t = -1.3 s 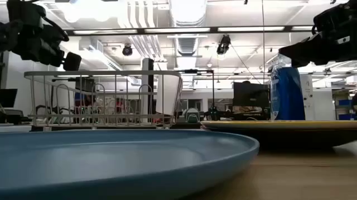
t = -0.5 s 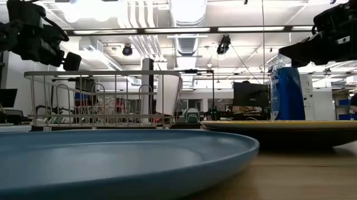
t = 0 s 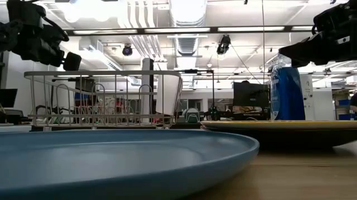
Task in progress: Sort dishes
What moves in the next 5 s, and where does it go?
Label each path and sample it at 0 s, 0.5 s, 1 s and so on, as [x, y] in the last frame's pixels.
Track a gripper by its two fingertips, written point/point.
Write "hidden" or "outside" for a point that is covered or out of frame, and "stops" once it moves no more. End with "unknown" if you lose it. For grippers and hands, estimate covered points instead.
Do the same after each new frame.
robot's left gripper: [59, 61]/[59, 61] [59, 61]/[59, 61] [59, 61]/[59, 61] [59, 61]/[59, 61] [59, 61]/[59, 61] [59, 61]/[59, 61] [68, 44]/[68, 44] outside outside outside [146, 2]/[146, 2]
robot's right gripper: [280, 52]/[280, 52] [280, 52]/[280, 52] [280, 52]/[280, 52] [280, 52]/[280, 52] [280, 52]/[280, 52] [280, 52]/[280, 52] [280, 52]/[280, 52] [280, 51]/[280, 52] [278, 35]/[278, 35] [270, 19]/[270, 19] [257, 31]/[257, 31]

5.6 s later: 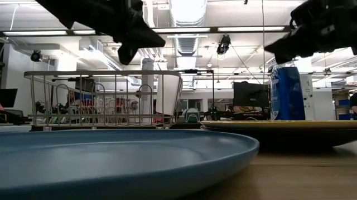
robot's left gripper: [165, 44]/[165, 44] [169, 43]/[169, 43] [141, 34]/[141, 34] [74, 52]/[74, 52] [71, 77]/[71, 77] [70, 91]/[70, 91] [59, 123]/[59, 123] [63, 128]/[62, 127] [68, 129]/[66, 128] [68, 140]/[67, 140] [68, 146]/[68, 146]
robot's right gripper: [265, 51]/[265, 51] [269, 63]/[268, 63] [266, 65]/[266, 65] [263, 50]/[262, 50] [263, 54]/[263, 54] [264, 55]/[264, 55] stops

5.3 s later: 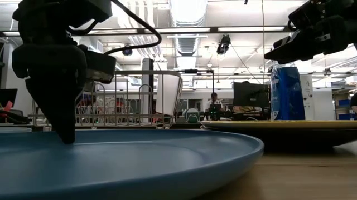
blue plate: [97, 165] [103, 171] [86, 160] [86, 123] [102, 110] [118, 99] [137, 85] [138, 88] [147, 72] [157, 55] [162, 41]
robot's left gripper: [70, 146]/[69, 146] [75, 144]/[74, 144] [80, 112]/[80, 112] [103, 54]/[103, 54] [121, 35]/[121, 35] [118, 39]/[118, 39] [130, 21]/[130, 21] [129, 28]/[129, 28] [135, 22]/[135, 22] outside outside
robot's right gripper: [265, 57]/[265, 57] [265, 57]/[265, 57] [265, 57]/[265, 58] [268, 45]/[268, 46] [254, 46]/[253, 47] [235, 33]/[228, 45] [218, 43]/[213, 57] [226, 12]/[219, 29] [212, 48]/[208, 62] [198, 46]/[197, 47] [203, 32]/[203, 32]

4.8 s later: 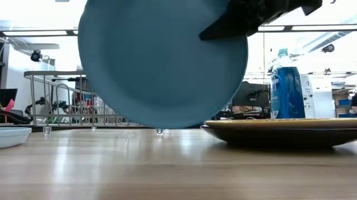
blue plate: [163, 46] [162, 34] [168, 24] [177, 13] [185, 2] [176, 0] [162, 0] [150, 0] [117, 16] [99, 37] [83, 55]
robot's left gripper: outside [136, 10]/[138, 6] outside outside outside outside outside outside [103, 11]/[103, 11] [81, 37]/[81, 37] [71, 42]/[71, 42]
robot's right gripper: [201, 38]/[201, 38] [201, 22]/[201, 23] [203, 19]/[201, 22] [241, 11]/[234, 23] [273, 19]/[264, 30] [274, 20]/[265, 31] [274, 21]/[265, 31] [273, 20]/[264, 31] [270, 21]/[263, 32] stops

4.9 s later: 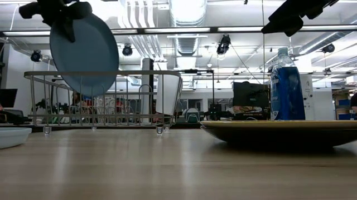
blue plate: [84, 54] [79, 57] [74, 64] [70, 71] [67, 77] [66, 80] [67, 82] [69, 83] [64, 85] stops
robot's left gripper: [73, 43]/[73, 43] [66, 47]/[66, 47] [64, 52]/[64, 52] [62, 58]/[62, 58] [60, 59]/[61, 59] [56, 60]/[64, 61] [59, 52]/[70, 51] [62, 45]/[72, 44] [56, 42]/[67, 41] [62, 32]/[72, 29] [70, 32]/[79, 27]

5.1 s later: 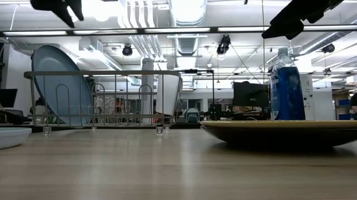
robot's left gripper: [74, 29]/[82, 23] [87, 7]/outside [113, 11]/[117, 6] [119, 17]/[122, 14] [118, 14]/[121, 11] [115, 15]/[117, 11] [114, 17]/[116, 14] [117, 23]/[120, 19] [134, 38]/[135, 32] [174, 54]/[175, 54] [199, 93]/[199, 93]
robot's right gripper: [271, 26]/[263, 37] [270, 25]/[263, 38] [277, 64]/[276, 74] [280, 99]/[285, 105] [280, 118]/[284, 120] [278, 128]/[280, 130] [268, 130]/[268, 131] [261, 122]/[261, 122] [262, 109]/[262, 109] [285, 108]/[285, 108] [281, 112]/[280, 115]

